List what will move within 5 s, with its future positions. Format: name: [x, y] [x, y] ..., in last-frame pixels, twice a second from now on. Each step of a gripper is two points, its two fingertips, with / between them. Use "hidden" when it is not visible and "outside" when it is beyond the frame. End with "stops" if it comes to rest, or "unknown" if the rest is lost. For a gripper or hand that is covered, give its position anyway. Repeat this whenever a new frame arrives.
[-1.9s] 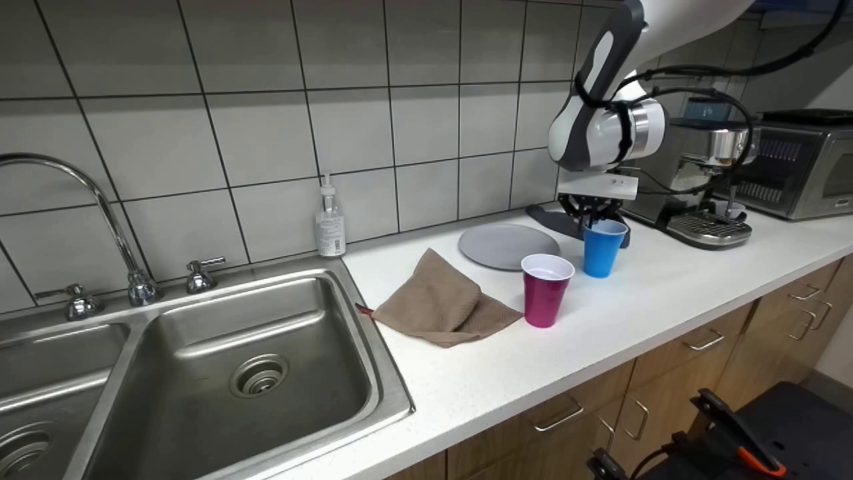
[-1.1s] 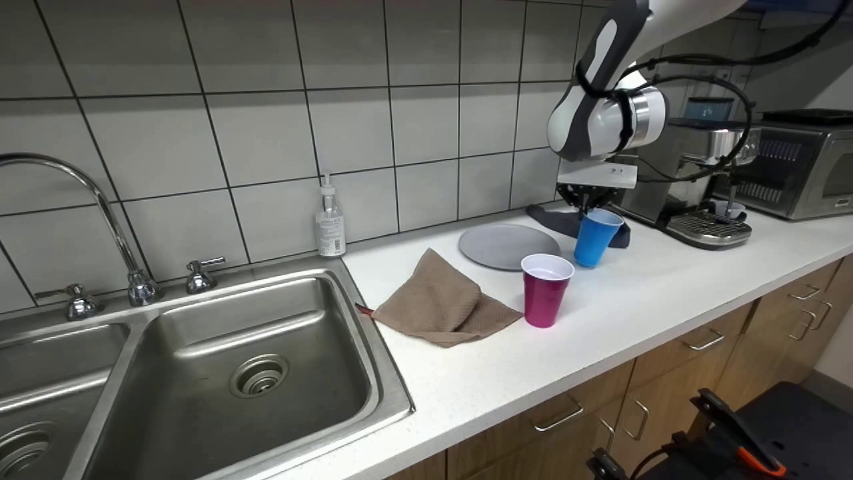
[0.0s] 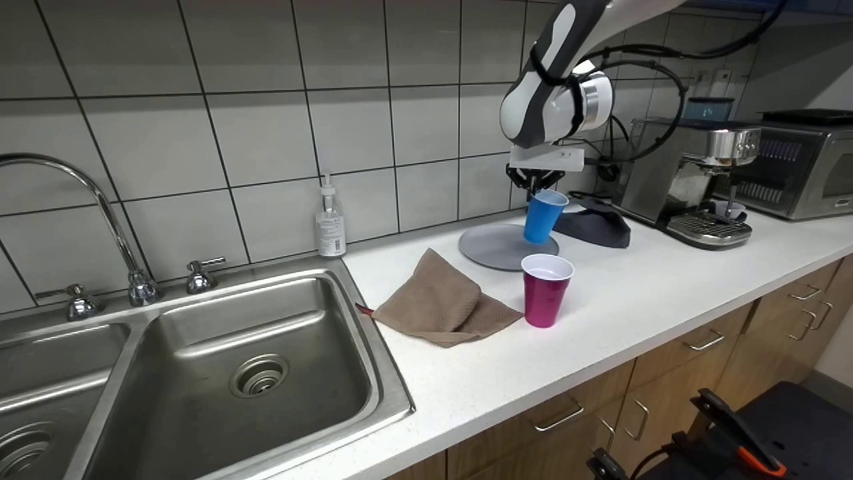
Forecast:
blue plastic cup: [544, 216] [515, 219] [496, 225] [489, 227] stops
gripper: [532, 199]/[530, 199] [502, 203]/[500, 203] [483, 209]/[481, 210] [482, 212]/[472, 213] [491, 203]/[462, 206] [492, 196]/[459, 199] [501, 191]/[467, 195] [516, 192]/[480, 195] [533, 196]/[495, 199] [552, 205]/[513, 209] [571, 218]/[531, 224]

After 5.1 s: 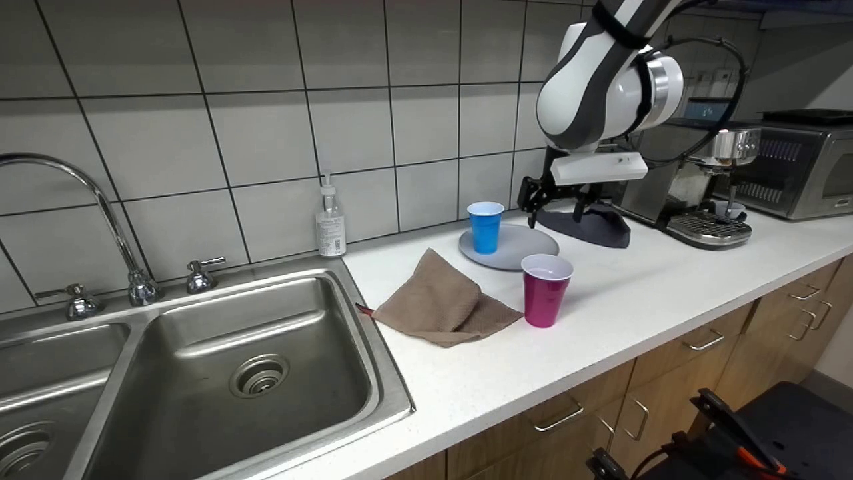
gripper: [573, 220]/[533, 226] [586, 227]/[545, 235] [601, 233]/[558, 241] [605, 240]/[562, 249] [601, 243]/[558, 253] [599, 251]/[557, 262] [596, 254]/[554, 264] [593, 259]/[552, 270] [585, 269]/[557, 277] [571, 276]/[566, 277] [568, 273]/[565, 274]

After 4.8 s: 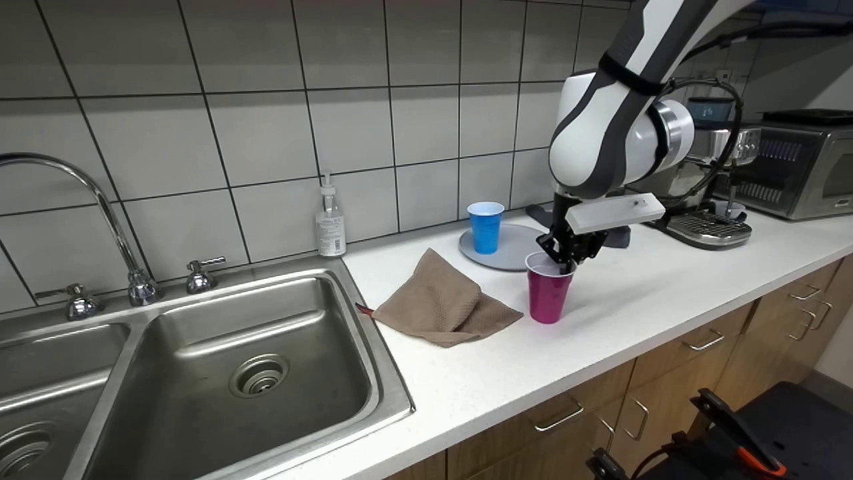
magenta plastic cup: [549, 287] [547, 275] [556, 251] [557, 233] [549, 224] [538, 220] [530, 221] [524, 221] [524, 224] [526, 226] [530, 228]
gripper: [568, 275]/[565, 275] [567, 263]/[563, 264] [576, 240]/[573, 241] [580, 223]/[577, 223] [570, 213]/[567, 213] [559, 212]/[556, 212] [548, 215]/[545, 215] [543, 215]/[540, 215] [543, 218]/[540, 218] [544, 220]/[538, 220] [555, 220]/[528, 217]

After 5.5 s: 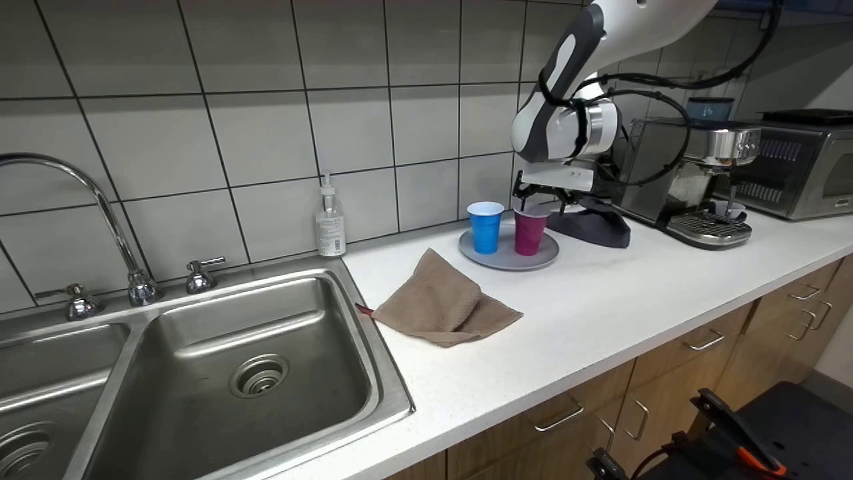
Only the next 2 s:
gripper: [559, 213]/[524, 210] [562, 201]/[525, 197] [573, 193]/[535, 188] [592, 188]/[550, 183] [610, 183]/[565, 179]

